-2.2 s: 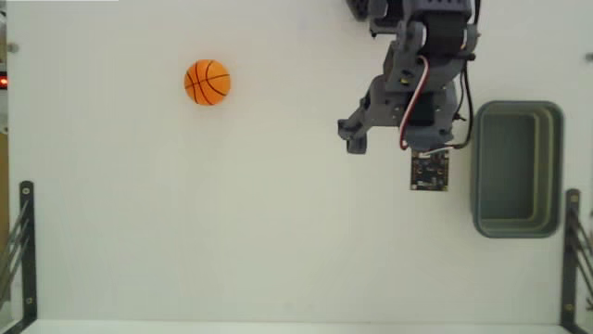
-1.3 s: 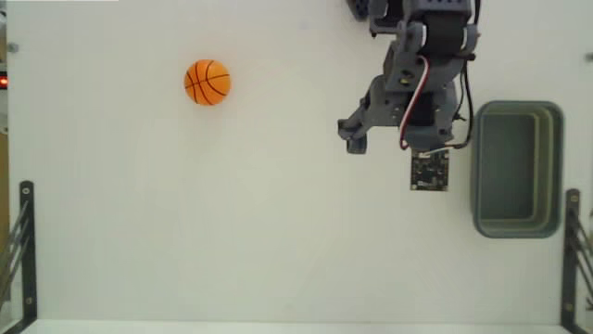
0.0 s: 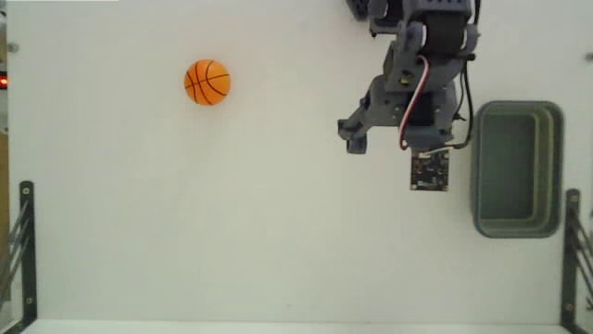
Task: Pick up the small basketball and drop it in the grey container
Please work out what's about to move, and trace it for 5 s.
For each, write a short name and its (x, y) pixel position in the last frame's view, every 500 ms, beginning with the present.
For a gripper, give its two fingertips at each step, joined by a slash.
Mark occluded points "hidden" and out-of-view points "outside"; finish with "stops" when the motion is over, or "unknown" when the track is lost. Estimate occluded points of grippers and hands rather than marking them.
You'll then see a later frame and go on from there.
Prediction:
gripper: (400, 137)/(400, 60) (400, 137)/(400, 60) (400, 137)/(400, 60) (388, 136)/(394, 60) (348, 126)/(375, 57) (312, 107)/(358, 49) (283, 81)/(343, 38) (271, 66)/(337, 31) (267, 60)/(336, 29) (265, 56)/(334, 27) (261, 48)/(332, 23)

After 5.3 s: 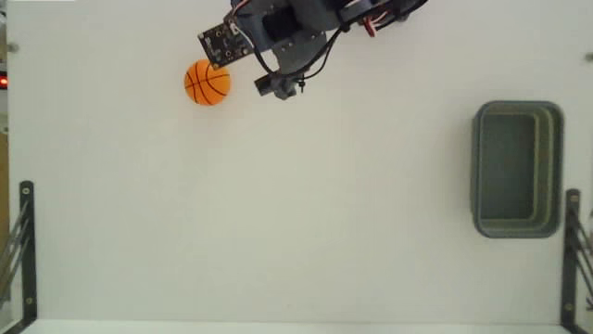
gripper: (259, 46)/(332, 22) (258, 43)/(331, 21) (258, 43)/(331, 21) (242, 52)/(316, 30) (229, 60)/(303, 36) (222, 65)/(297, 41) (214, 74)/(288, 48) (209, 76)/(283, 50) (209, 76)/(283, 50) (205, 78)/(279, 53) (205, 78)/(278, 53)

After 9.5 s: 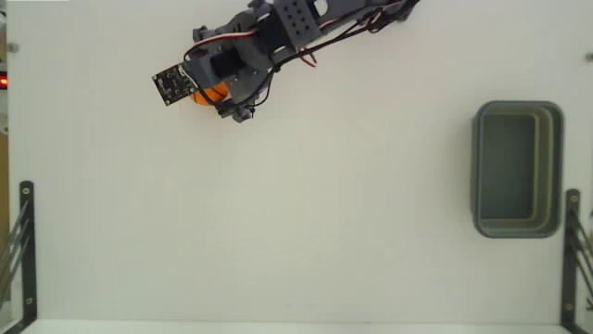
gripper: (213, 80)/(281, 56) (213, 80)/(281, 56) (213, 80)/(280, 57) (213, 81)/(277, 58) (212, 81)/(274, 59) (212, 81)/(271, 61) (212, 82)/(268, 62) stops

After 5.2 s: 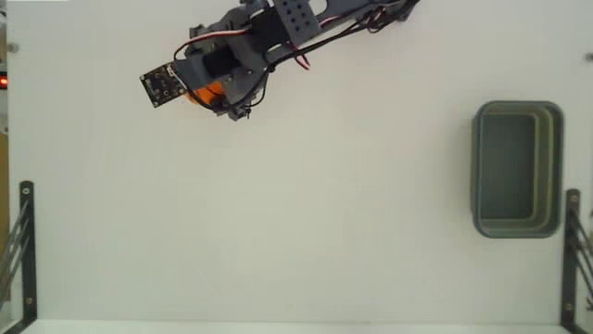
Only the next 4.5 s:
small orange basketball: (203, 82) (199, 81) (194, 81) (192, 81) (192, 82) (207, 108) (256, 162) (340, 213) (442, 221) (507, 204)
gripper: (209, 80)/(264, 60) (203, 79)/(261, 59) (199, 78)/(258, 58) (198, 78)/(257, 58) (198, 78)/(257, 58) (210, 103)/(265, 75) (259, 161)/(300, 115) (347, 210)/(361, 149) (445, 218)/(431, 155) (518, 198)/(483, 140)

